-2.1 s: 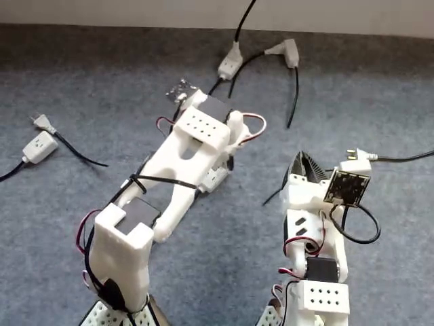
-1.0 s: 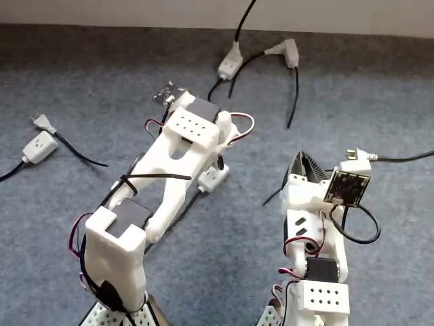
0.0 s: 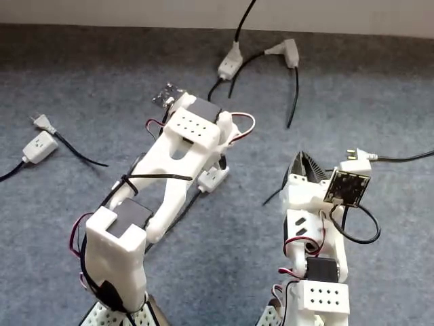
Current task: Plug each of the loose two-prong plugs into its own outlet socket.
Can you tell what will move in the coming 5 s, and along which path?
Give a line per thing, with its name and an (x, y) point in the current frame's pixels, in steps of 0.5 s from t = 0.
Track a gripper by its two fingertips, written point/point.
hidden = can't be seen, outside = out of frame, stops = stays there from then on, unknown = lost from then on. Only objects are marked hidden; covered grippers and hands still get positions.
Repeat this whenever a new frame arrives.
white outlet socket with black cord: (213, 177) (213, 178) (214, 178) (215, 176) (214, 178) (216, 184) (214, 187) (212, 183) (209, 179) stops
white two-prong plug with black cord: (215, 164) (218, 166) (218, 165) (219, 163) (220, 163) (224, 171) (222, 173) (219, 173) stops
left gripper: (217, 164)/(210, 166) (221, 165)/(214, 167) (221, 164)/(214, 167) (221, 162)/(214, 164) (222, 163)/(215, 165) (226, 170)/(219, 172) (224, 172)/(218, 174) (228, 168)/(215, 172) (229, 167)/(211, 164) (225, 132)/(202, 129) (180, 97)/(156, 97)

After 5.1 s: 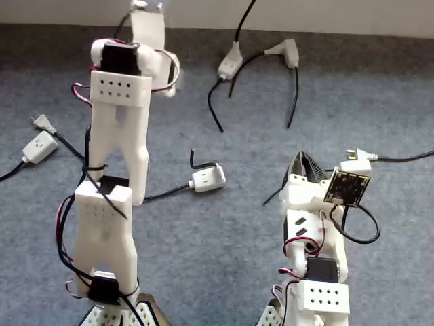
white outlet socket with black cord: (208, 179) (208, 179) (209, 181) (210, 193) (210, 186) (212, 146) (214, 94) (214, 82) stops
white two-prong plug with black cord: (217, 172) (217, 172) (219, 175) (224, 207) (225, 200) (231, 158) (235, 102) (229, 88) stops
left gripper: (170, 92)/(145, 92) (172, 147)/(153, 133) (199, 199)/(189, 172) (216, 204)/(205, 182) (214, 202)/(206, 179) (216, 156)/(207, 139) (220, 103)/(208, 87) (222, 94)/(207, 76) (205, 80)/(178, 62) (86, 77)/(54, 71) (55, 119)/(30, 105)

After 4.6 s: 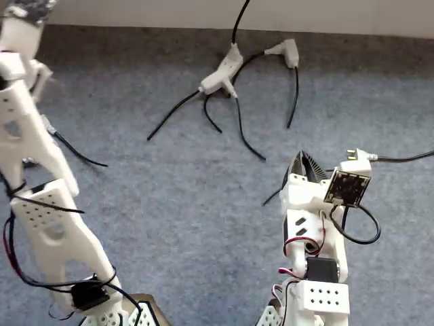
white outlet socket with black cord: (39, 147) (39, 147) (39, 147) (40, 147) (42, 148) (41, 128) (94, 138) (170, 180) (182, 191) (185, 194) (186, 194)
left gripper: (61, 87)/(31, 81) (54, 124)/(30, 108) (48, 160)/(29, 135) (50, 167)/(32, 142) (51, 162)/(35, 141) (49, 138)/(34, 121) (104, 148)/(89, 131) (180, 187)/(164, 173) (194, 193)/(174, 186) (198, 197)/(175, 189) (196, 194)/(172, 186)

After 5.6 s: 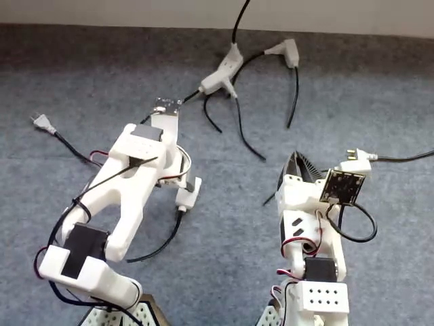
white outlet socket with black cord: (189, 194) (191, 199) (199, 200) (202, 200) stops
left gripper: (193, 190)/(169, 182) (210, 207)/(183, 195) (213, 207)/(187, 194) (208, 200)/(183, 190) (199, 195)/(174, 186) (198, 196)/(172, 185) (200, 197)/(175, 187) stops

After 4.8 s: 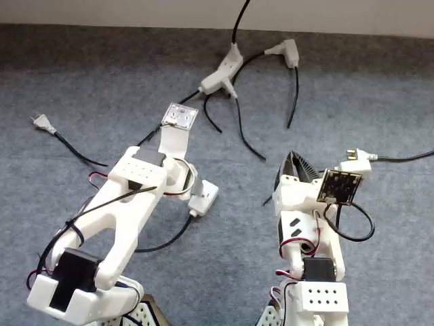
white outlet socket with black cord: (203, 198) (203, 198) (203, 199) (204, 198) (205, 194) (206, 191) (204, 190) (201, 190) (180, 180) (142, 165) (139, 166)
left gripper: (203, 196)/(178, 187) (203, 194)/(177, 185) (181, 181)/(153, 176) (175, 179)/(149, 174) (195, 196)/(175, 183) (204, 203)/(187, 187) (207, 206)/(191, 189) (206, 205)/(191, 191) (188, 190)/(172, 179) (150, 173)/(134, 164) (147, 177)/(131, 166)

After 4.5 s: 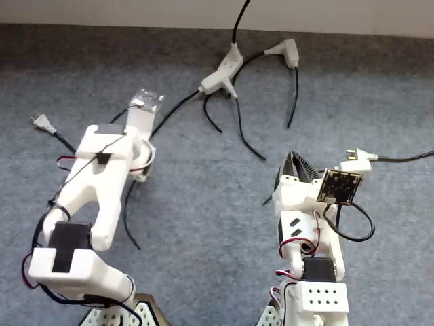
white outlet socket with black cord: (142, 165) (139, 166) (143, 168) (155, 170) stops
white two-prong plug with black cord: (44, 124) (44, 124) (44, 124) (44, 124) (44, 124) (44, 124) (44, 124) (44, 124) (44, 124) (55, 136) (66, 148)
left gripper: (150, 173)/(134, 164) (147, 177)/(131, 166) (157, 173)/(140, 163) (184, 172)/(165, 162) (172, 153)/(152, 146) (123, 101)/(99, 103) (102, 110)/(79, 113) (81, 119)/(59, 123) (60, 128)/(39, 132) (64, 142)/(48, 141) (69, 156)/(57, 149)

